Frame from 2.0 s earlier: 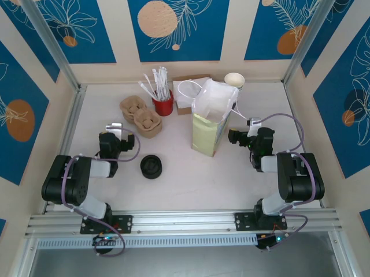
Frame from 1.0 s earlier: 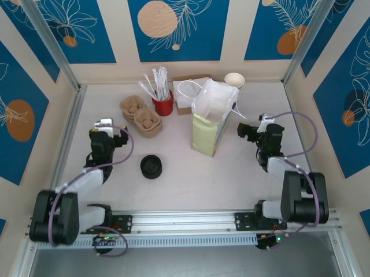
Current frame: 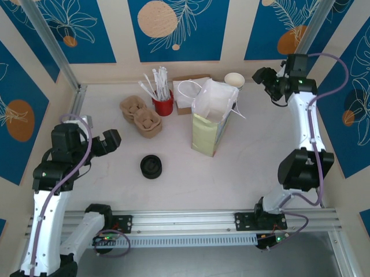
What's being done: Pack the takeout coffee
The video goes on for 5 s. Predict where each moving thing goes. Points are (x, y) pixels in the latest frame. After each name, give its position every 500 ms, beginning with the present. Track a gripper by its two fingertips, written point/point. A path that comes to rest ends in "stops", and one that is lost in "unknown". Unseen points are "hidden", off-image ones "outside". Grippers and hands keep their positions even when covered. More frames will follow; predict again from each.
green paper cup: (234, 84) (234, 84) (234, 84) (237, 81) (247, 74) (256, 67) (255, 81) (238, 125) (221, 170) (202, 175) (193, 170)
robot's left gripper: (95, 141)/(116, 134) (102, 143)/(122, 137) (100, 143)/(121, 137) (99, 144)/(121, 138) (100, 144)/(121, 137) (100, 142)/(121, 136) (104, 143)/(124, 136) (113, 148)/(132, 141) (125, 159)/(145, 154) (130, 165)/(146, 161) (135, 165)/(147, 163)
robot's right gripper: (255, 78)/(266, 89) (247, 72)/(257, 79) (241, 77)/(248, 81) (241, 79)/(245, 81) (243, 76)/(243, 76) (253, 59)/(254, 59) (284, 99)/(284, 99) (263, 146)/(263, 146) (233, 164)/(233, 164) (213, 169)/(213, 169) (204, 164)/(204, 164)

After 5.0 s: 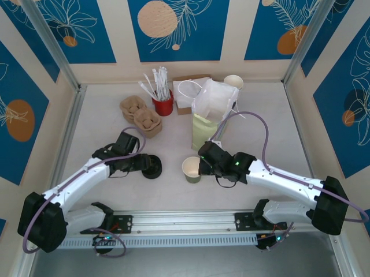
black plastic lid: (151, 165) (151, 165) (151, 165) (152, 162) (155, 154) (162, 152) (167, 152) (170, 152) (174, 148) (188, 155) (190, 160)
robot's left gripper: (135, 165)/(147, 163) (138, 164)/(147, 164) (140, 164)/(145, 164) (140, 164)/(144, 164) (142, 154)/(144, 154) (152, 151)/(155, 152) (157, 150)/(160, 151) (159, 150)/(162, 150) (158, 145)/(168, 148) (172, 147)/(178, 159) (179, 155)/(179, 173)
robot's right gripper: (204, 164)/(204, 164) (201, 164)/(203, 164) (198, 164)/(206, 164) (201, 153)/(209, 154) (192, 151)/(201, 152) (173, 149)/(184, 150) (173, 151)/(183, 151) (175, 152)/(181, 152) (182, 149)/(184, 149) (195, 156)/(196, 157) (199, 167)/(201, 168)

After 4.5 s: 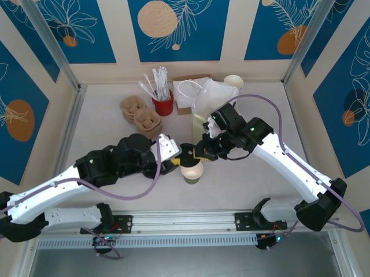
black plastic lid: (188, 155) (190, 160) (191, 165) (193, 169) (197, 167) (191, 152) (188, 156) (189, 162) (191, 166) stops
robot's left gripper: (172, 148)/(178, 159) (179, 155)/(179, 173) (182, 159)/(181, 175) (184, 165)/(183, 175) (187, 167)/(186, 171) (183, 152)/(183, 153) (180, 154)/(181, 154) (182, 161)/(182, 161) (183, 163)/(184, 163) (181, 166)/(184, 165) (181, 167)/(184, 166)
robot's right gripper: (195, 156)/(196, 157) (199, 167)/(201, 168) (200, 170)/(201, 170) (199, 171)/(200, 172) (200, 165)/(206, 168) (216, 152)/(223, 156) (216, 163)/(222, 166) (213, 163)/(219, 167) (209, 163)/(215, 167) (205, 163)/(211, 167) (203, 165)/(209, 169)

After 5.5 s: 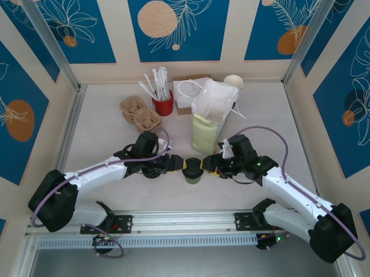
robot's left gripper: (179, 168)/(185, 166) (178, 165)/(186, 164) (178, 166)/(187, 165) (179, 166)/(187, 165) (180, 166)/(188, 165) (182, 166)/(190, 165) (183, 167)/(190, 166) (184, 166)/(191, 166) (183, 165)/(191, 165) (181, 163)/(191, 163) (170, 148)/(181, 150)
robot's right gripper: (201, 166)/(208, 170) (199, 167)/(207, 171) (199, 165)/(207, 169) (199, 164)/(207, 168) (201, 165)/(209, 169) (202, 166)/(210, 169) (202, 166)/(210, 169) (202, 166)/(209, 170) (202, 166)/(210, 170) (202, 164)/(211, 168) (203, 155)/(213, 159)

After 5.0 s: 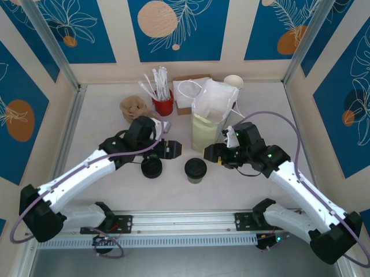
brown pulp cup carrier: (140, 114) (140, 114) (140, 114) (140, 114) (141, 114) (141, 114) (141, 105) (134, 80) (152, 92) (172, 121) (180, 125)
robot's left gripper: (171, 149)/(182, 150) (144, 132)/(158, 131) (125, 133)/(139, 124) (128, 131)/(136, 122) (135, 125)/(140, 120) (137, 123)/(139, 119) (137, 114)/(137, 113) (128, 87)/(128, 87) (139, 104)/(139, 104) (155, 131)/(155, 131) (163, 134)/(163, 134)
robot's right gripper: (203, 156)/(213, 159) (205, 151)/(212, 153) (203, 152)/(208, 154) (203, 153)/(209, 156) (202, 154)/(208, 157) (201, 154)/(207, 157) (202, 154)/(208, 157) (205, 149)/(210, 151) (201, 141)/(205, 139) (193, 146)/(195, 141) (190, 150)/(191, 144)

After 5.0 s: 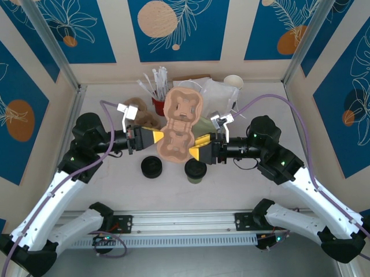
brown pulp cup carrier: (180, 125) (181, 124) (186, 122) (192, 125) (189, 133) (187, 138) (183, 138) (183, 140) (185, 140) (188, 139) (189, 134)
robot's left gripper: (163, 134)/(163, 134) (164, 134)/(164, 134) (162, 129)/(165, 135) (152, 115)/(158, 129) (169, 116)/(173, 135) (181, 123)/(185, 144) (185, 128)/(187, 148) (185, 131)/(187, 147) (187, 134)/(188, 146) (189, 134)/(190, 143) (189, 129)/(191, 138)
robot's right gripper: (190, 150)/(191, 144) (190, 149)/(191, 146) (195, 144)/(195, 143) (206, 147)/(206, 147) (202, 153)/(203, 153) (200, 153)/(200, 153) (196, 152)/(196, 152) (195, 154)/(195, 154) (196, 154)/(197, 154) (201, 151)/(204, 152) (222, 133)/(230, 135)

